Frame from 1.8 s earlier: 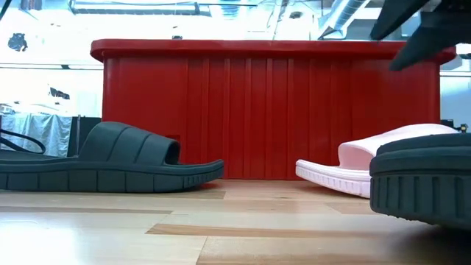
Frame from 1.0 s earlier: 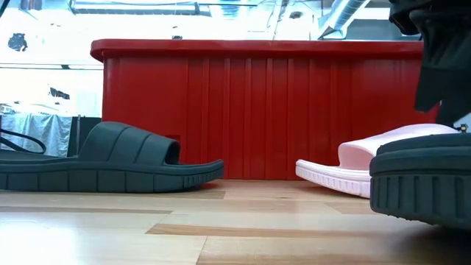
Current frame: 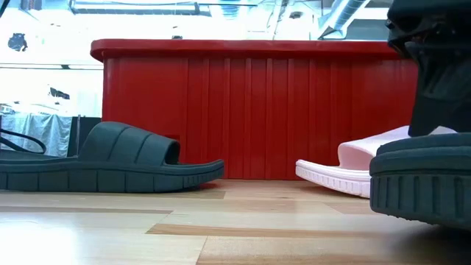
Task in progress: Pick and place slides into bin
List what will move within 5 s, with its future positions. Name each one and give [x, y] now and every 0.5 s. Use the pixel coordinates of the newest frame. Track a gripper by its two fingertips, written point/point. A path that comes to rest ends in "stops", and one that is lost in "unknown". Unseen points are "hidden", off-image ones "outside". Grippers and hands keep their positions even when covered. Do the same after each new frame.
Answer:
pink slide sandal: [394, 163] [393, 160] [389, 99] [385, 38] hidden hidden hidden hidden hidden hidden hidden
robot's right gripper: [404, 122]/[426, 133] [410, 124]/[411, 125] [421, 67]/[421, 67] outside outside outside outside [322, 10]/[322, 10] [320, 56]/[320, 56] [327, 69]/[327, 69] [328, 73]/[328, 73]

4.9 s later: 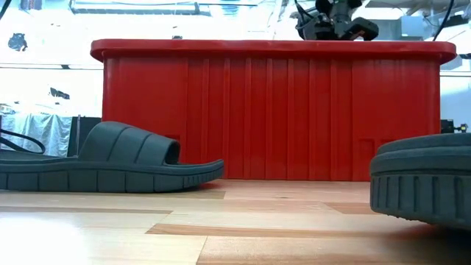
robot's right gripper: [329, 73]/[329, 73] [350, 88]/[350, 88] [353, 86]/[353, 86] [360, 89]/[360, 90] [375, 99]/[375, 99] [375, 99]/[375, 99] [375, 99]/[375, 99] [374, 101]/[371, 103] [370, 103]/[366, 105] [364, 106]/[361, 108] [362, 113]/[358, 115]

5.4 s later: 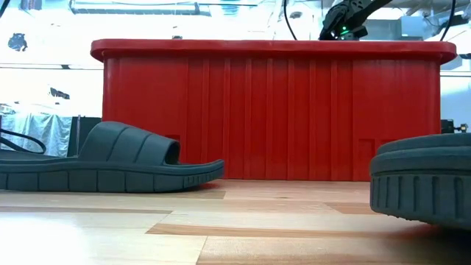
robot's right gripper: [362, 113]/[354, 116] [353, 104]/[344, 107] [320, 75]/[315, 76] [291, 32]/[290, 36] outside outside outside outside outside outside outside

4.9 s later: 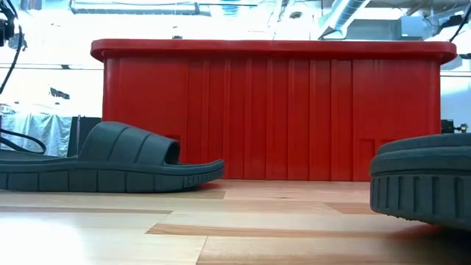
robot's left gripper: outside outside outside outside outside [0, 16]/outside outside [18, 66]/outside [92, 45]/[100, 21] [109, 55]/[125, 29] [99, 72]/[118, 43]

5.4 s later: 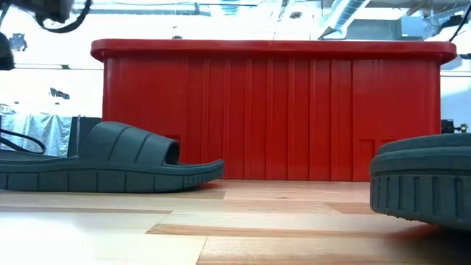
black slide sandal: [105, 162] [105, 162] [105, 162] [105, 162] [106, 158] [105, 156] [102, 162] [59, 144] [151, 4] hidden hidden
robot's left gripper: outside outside outside outside/[5, 127] outside outside outside outside outside outside outside

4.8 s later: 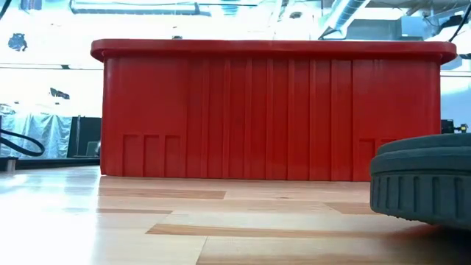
black slide sandal: hidden hidden [174, 16] [184, 38] hidden hidden hidden hidden hidden hidden hidden
robot's left gripper: outside outside outside [170, 29]/[170, 29] [177, 56]/[177, 56] [181, 74]/[181, 74] [181, 91]/[181, 91] [178, 108]/[178, 108] [182, 108]/[180, 108] [182, 108]/[179, 108] [184, 83]/[182, 83]

